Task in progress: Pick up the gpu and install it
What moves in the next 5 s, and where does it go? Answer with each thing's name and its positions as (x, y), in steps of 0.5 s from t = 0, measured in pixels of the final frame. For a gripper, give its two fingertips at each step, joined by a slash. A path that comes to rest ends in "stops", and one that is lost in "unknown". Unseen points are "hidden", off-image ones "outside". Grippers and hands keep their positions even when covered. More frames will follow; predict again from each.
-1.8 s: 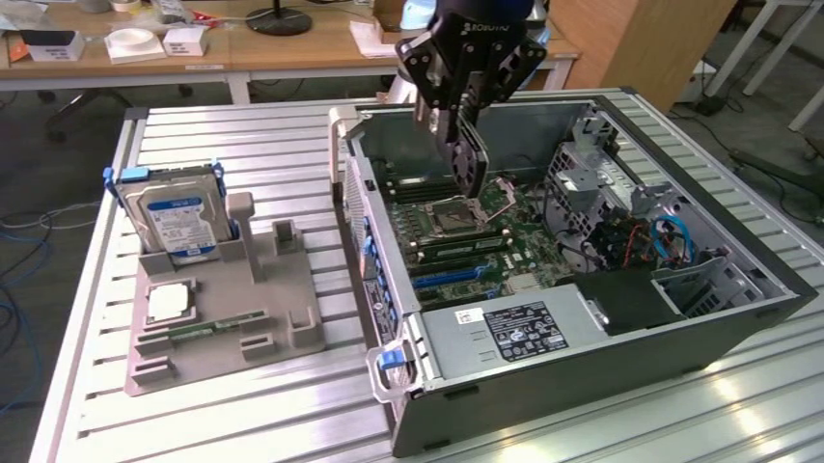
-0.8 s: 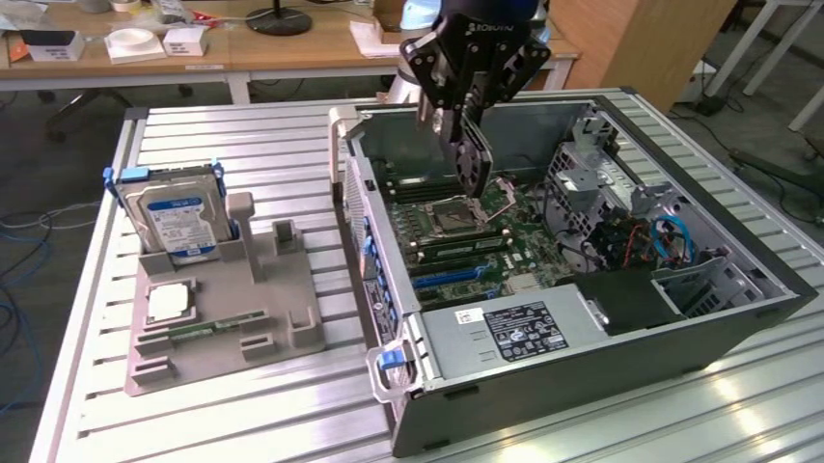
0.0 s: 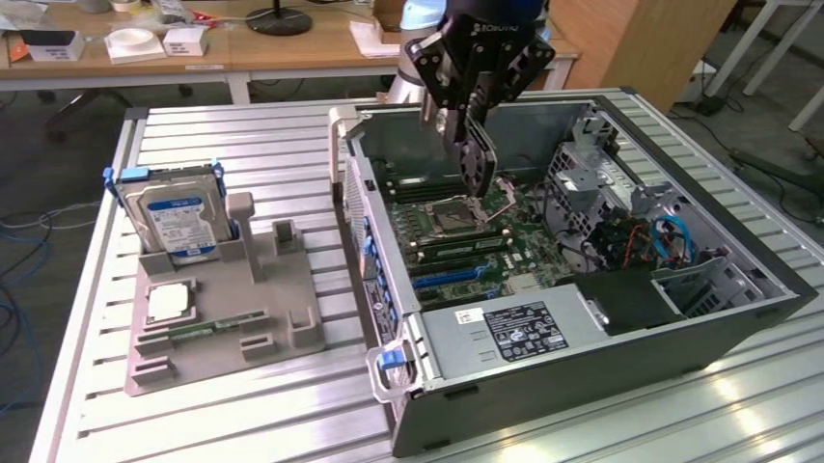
graphics card: (460, 138) (462, 138) (465, 137) (467, 136) (471, 136) (475, 136) (479, 135) (482, 135) (486, 135) (489, 135) (493, 135)
gripper: (468, 138)/(453, 140) (470, 138)/(456, 140) (472, 138)/(457, 140) (476, 138)/(461, 140) (479, 138)/(464, 139) (481, 138)/(466, 139) (485, 137)/(471, 139) (489, 137)/(475, 139) (493, 137)/(478, 139) stops

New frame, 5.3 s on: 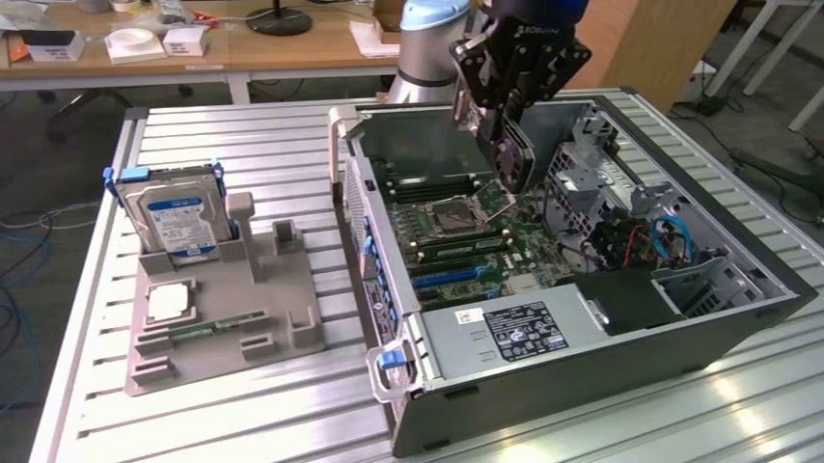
graphics card: (496, 135) (501, 134) (505, 134) (508, 133) (511, 133) stops
gripper: (502, 136)/(488, 138) (508, 136)/(494, 138) (513, 136)/(498, 137) (516, 135)/(502, 137) (520, 135)/(506, 137) stops

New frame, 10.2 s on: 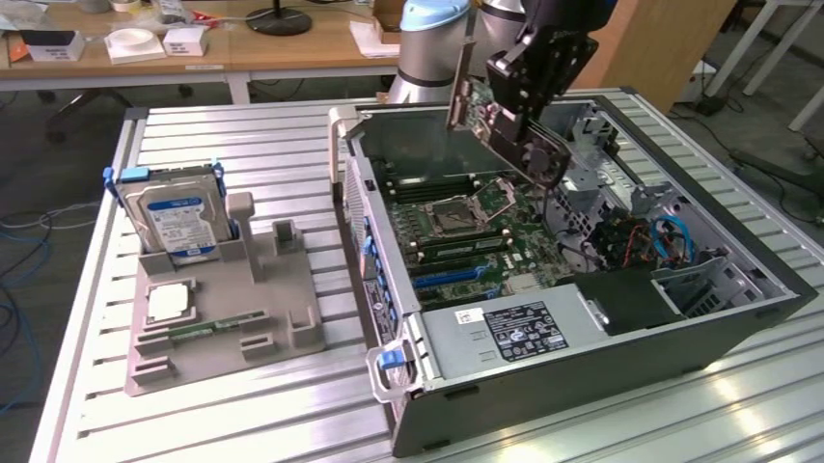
graphics card: (509, 130) (507, 130) (505, 130) (503, 131) (501, 132) (499, 133) (497, 135) (496, 137) stops

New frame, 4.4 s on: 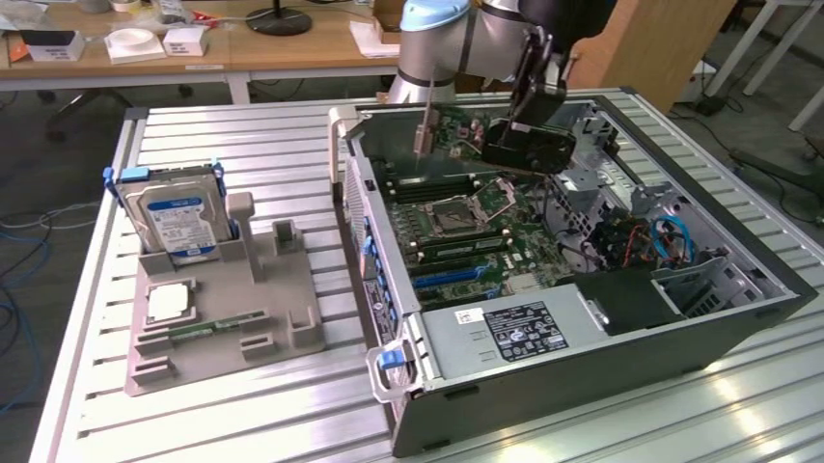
graphics card: (494, 140) (494, 141) (494, 143) (494, 148) (492, 153) (491, 158) (490, 162) (490, 164) stops
gripper: (509, 138)/(509, 148) (508, 139)/(509, 149) (508, 141)/(509, 150) (506, 146)/(508, 155) (505, 151)/(507, 160) (503, 154)/(507, 164) (502, 157)/(507, 167) (502, 157)/(506, 167) (502, 157)/(506, 167) (500, 158)/(505, 168) (497, 164)/(502, 174)

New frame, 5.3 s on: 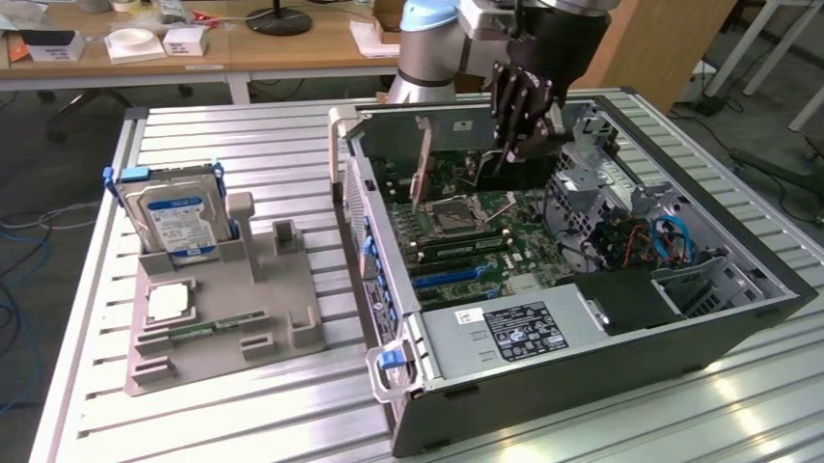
graphics card: (488, 171) (486, 177) (485, 182) (484, 186) (481, 191) (479, 195) (477, 199) (475, 202) (473, 206) stops
gripper: (497, 166)/(502, 176) (496, 172)/(502, 182) (496, 176)/(502, 186) (496, 180)/(502, 190) (493, 182)/(499, 192) (491, 187)/(497, 197) (486, 192)/(492, 202) (484, 194)/(489, 204) (482, 198)/(488, 208) (482, 202)/(488, 212) (483, 206)/(489, 216)

